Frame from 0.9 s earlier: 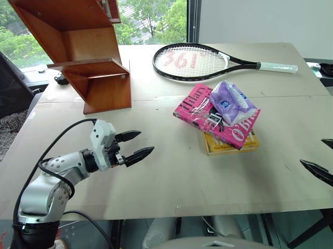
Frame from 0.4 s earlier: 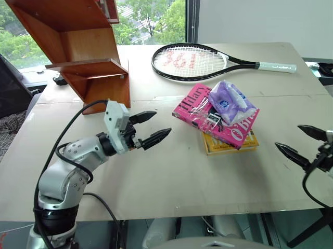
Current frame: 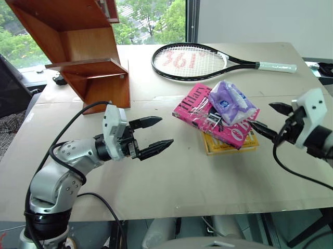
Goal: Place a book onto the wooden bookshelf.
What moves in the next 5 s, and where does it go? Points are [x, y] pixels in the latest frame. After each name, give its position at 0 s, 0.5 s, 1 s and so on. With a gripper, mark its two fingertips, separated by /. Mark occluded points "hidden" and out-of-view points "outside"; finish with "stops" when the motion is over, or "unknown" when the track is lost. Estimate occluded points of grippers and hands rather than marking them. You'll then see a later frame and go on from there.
purple tissue pack: [233, 103] [234, 102] [292, 123] [292, 126] [292, 127] [292, 127] [292, 127] [293, 127] [296, 129] stops
pink book: [216, 115] [216, 115] [216, 115] [216, 115] [216, 115] [216, 115] [201, 114] [199, 114] [203, 114] [204, 111] [202, 105]
left gripper: [162, 119]/[174, 140] [162, 129]/[171, 156] [184, 128]/[191, 156] [193, 125]/[199, 153] [183, 126]/[192, 153] [171, 131]/[182, 156] [166, 134]/[178, 156] [170, 134]/[182, 146] [189, 124]/[189, 138] [196, 115]/[194, 129] [193, 110]/[191, 120]
right gripper: [268, 104]/[247, 120] [240, 104]/[237, 108] [296, 120]/[293, 123] [297, 112]/[280, 124] [272, 121]/[266, 126] [257, 118]/[255, 121] [245, 114]/[241, 120] [270, 115]/[254, 139] [269, 117]/[251, 145] [269, 119]/[250, 149] [270, 121]/[250, 150]

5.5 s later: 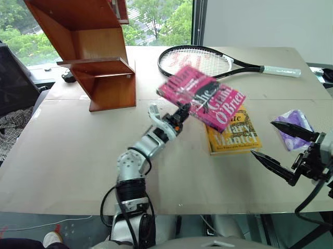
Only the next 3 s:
purple tissue pack: [297, 130] [297, 130] [300, 130] [296, 127] [291, 125] stops
pink book: [201, 98] [186, 51] [167, 23] [114, 19] [69, 31] [81, 53] [81, 53]
left gripper: [190, 104]/[189, 110] [174, 71]/[169, 69] [148, 35]/[145, 29] [102, 27]/[101, 18] [64, 34]/[63, 24] [86, 53]/[85, 46] [84, 71]/[73, 35]
right gripper: [271, 122]/[250, 150] [267, 114]/[248, 143] [283, 88]/[260, 118] [284, 72]/[261, 106] [276, 69]/[254, 105] [283, 59]/[261, 98] [285, 58]/[265, 96]

